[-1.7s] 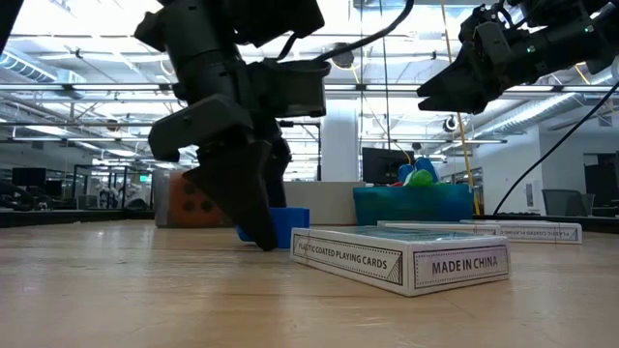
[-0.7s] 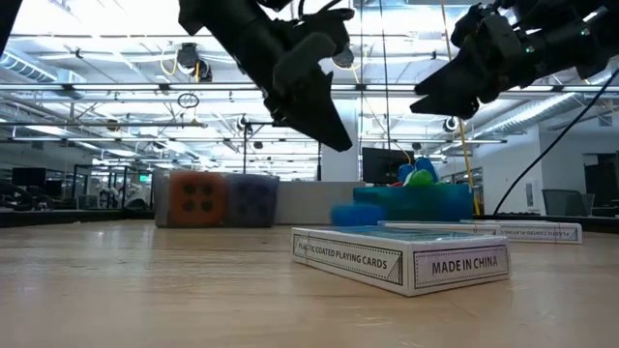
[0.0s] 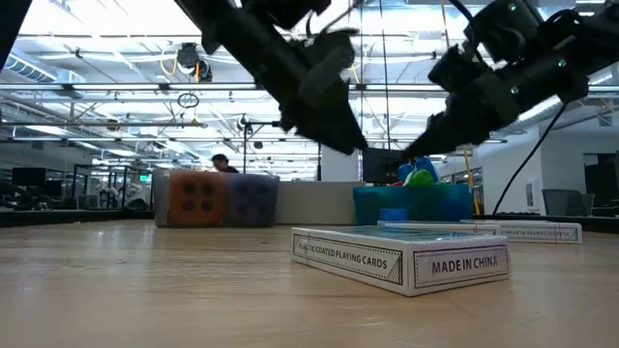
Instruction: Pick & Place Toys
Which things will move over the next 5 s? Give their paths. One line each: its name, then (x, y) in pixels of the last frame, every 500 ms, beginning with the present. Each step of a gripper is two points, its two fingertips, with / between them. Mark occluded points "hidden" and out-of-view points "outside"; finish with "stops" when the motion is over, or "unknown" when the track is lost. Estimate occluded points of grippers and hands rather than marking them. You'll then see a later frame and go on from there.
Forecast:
blue toy block: (394, 220) (394, 220) (394, 220) (392, 220) (390, 220) (382, 218) (374, 208) (384, 174) (415, 166) (440, 165) (446, 175)
robot's left gripper: (353, 151)/(365, 147) (353, 174)/(371, 167) (352, 198)/(369, 195) (353, 200)/(369, 196) (352, 200)/(369, 196) (352, 199)/(369, 196) (353, 199)/(369, 196) (368, 151)/(383, 132) (368, 145)/(383, 131) stops
robot's right gripper: (412, 145)/(406, 151) (408, 189)/(400, 194) (403, 208)/(397, 208) (412, 210)/(402, 213) (411, 213)/(405, 213) (408, 213)/(407, 212) (403, 207)/(403, 207) (406, 160)/(406, 160) (434, 151)/(434, 151) (466, 152)/(466, 152) (463, 165)/(463, 165)

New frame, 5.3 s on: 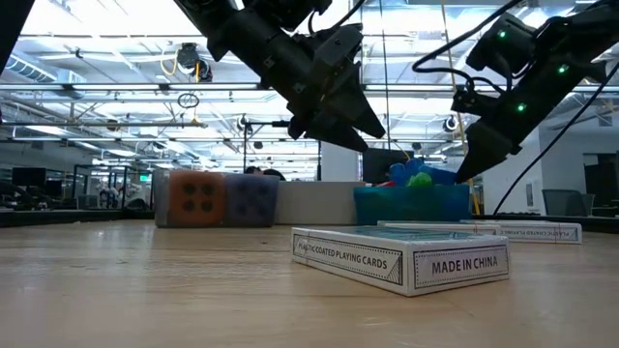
blue toy block: (437, 178) (441, 176) (450, 183) stops
playing card box: (522, 231) (522, 231) (522, 231) (522, 231) (527, 231) (538, 232) (549, 234) (531, 232) (495, 230) stops
robot's right gripper: (461, 174)/(461, 174) (457, 165)/(461, 164) (451, 160)/(460, 159) (456, 145)/(448, 153) (521, 186)/(495, 188) (551, 221)/(518, 218) (564, 208)/(524, 212) (549, 219)/(515, 216) (520, 205)/(490, 201) (530, 219)/(499, 213) (532, 235)/(508, 228)

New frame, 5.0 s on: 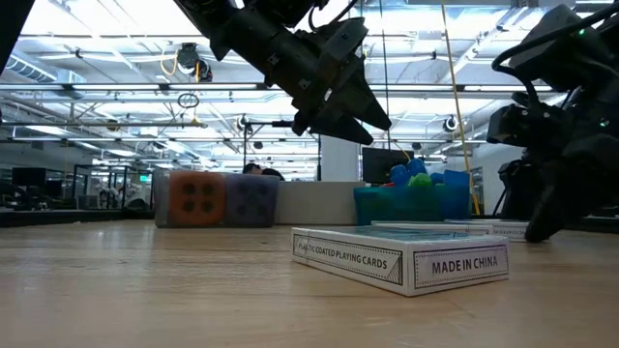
playing card box: (496, 230) (452, 181) (403, 119) (389, 122) (338, 134) (330, 162) (333, 178) hidden hidden hidden hidden
robot's left gripper: (372, 138)/(388, 124) (381, 124)/(400, 102) (381, 120)/(400, 96) (384, 110)/(388, 104) (324, 91)/(329, 90) (324, 162)/(329, 158) (324, 172)/(330, 166) (325, 162)/(343, 144) (342, 119)/(356, 100) (365, 127)/(374, 108) (412, 168)/(420, 149)
robot's right gripper: (532, 235)/(508, 228) (478, 184)/(461, 179) (420, 125)/(415, 112) (417, 120)/(415, 112) (411, 105)/(414, 104) (409, 101)/(413, 100) (410, 101)/(413, 100) (410, 101)/(413, 100) (411, 101)/(412, 100) (421, 96)/(411, 104) (423, 84)/(412, 96)

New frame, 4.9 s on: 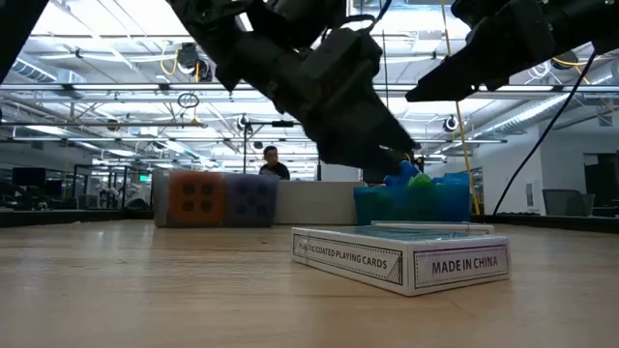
playing card box: (432, 232) (432, 232) (393, 232) (335, 231) (335, 231) (335, 231) (341, 231) (347, 230) (352, 230) (353, 230) (367, 228)
robot's left gripper: (401, 166)/(412, 143) (410, 203)/(425, 203) (348, 227)/(358, 238) (355, 180)/(363, 169) (330, 201)/(326, 202) (331, 208)/(325, 206) (341, 233)/(340, 242) (345, 220)/(350, 235) (348, 219)/(354, 232) stops
robot's right gripper: (423, 84)/(412, 96) (423, 83)/(413, 96) (425, 88)/(414, 100) (426, 89)/(415, 101) (426, 89)/(415, 101) (426, 89)/(415, 102) (426, 89)/(415, 102) (416, 122)/(407, 130) (387, 194)/(382, 192) (376, 230)/(373, 217) (387, 224)/(381, 206)

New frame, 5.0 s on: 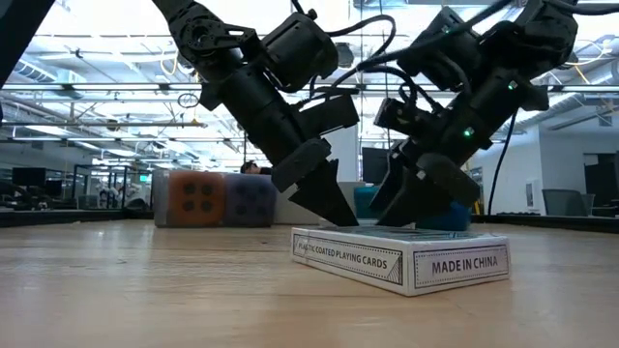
playing card box: (367, 228) (364, 228) (354, 228) (352, 228) (355, 228) (358, 222) (363, 215) (371, 209) (376, 207) (384, 182) (397, 142)
robot's left gripper: (350, 220)/(354, 232) (348, 222)/(351, 233) (344, 206)/(356, 208) (323, 195)/(329, 210) (326, 205)/(343, 202) (348, 220)/(364, 208) (366, 204)/(384, 184) (387, 179)/(402, 154) (392, 173)/(403, 155) (396, 144)/(404, 128) (366, 74)/(372, 54)
robot's right gripper: (387, 224)/(381, 206) (382, 205)/(378, 188) (384, 184)/(385, 176) (400, 206)/(396, 198) (402, 214)/(394, 203) (394, 232)/(387, 213) (393, 230)/(387, 211) (392, 228)/(385, 211) (390, 222)/(380, 212) (389, 220)/(386, 217) (413, 142)/(410, 143)

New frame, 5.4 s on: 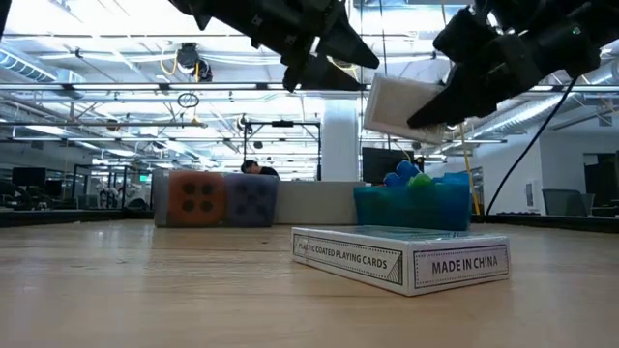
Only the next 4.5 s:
playing card box: (407, 109) (400, 85) (386, 83) (337, 123) (316, 160) hidden hidden hidden hidden hidden
playing card box: (400, 258) (400, 258) (400, 258) (400, 258) (400, 258) (400, 258) (400, 258) (400, 258) (409, 261) (389, 236)
robot's left gripper: (359, 85)/(377, 63) (384, 93)/(399, 80) (376, 75)/(379, 72) (329, 99)/(332, 98) (313, 166)/(316, 164) (304, 178)/(316, 177) (317, 113)/(332, 103) (349, 81)/(338, 49) (410, 210)/(391, 181) (351, 218)/(375, 229)
robot's right gripper: (413, 122)/(410, 124) (405, 100)/(403, 102) (404, 104)/(401, 106) (419, 95)/(415, 98) (422, 108)/(418, 110) (421, 107)/(418, 110) (422, 108)/(418, 110) (421, 103)/(417, 107) (418, 97)/(415, 103) (417, 96)/(414, 102)

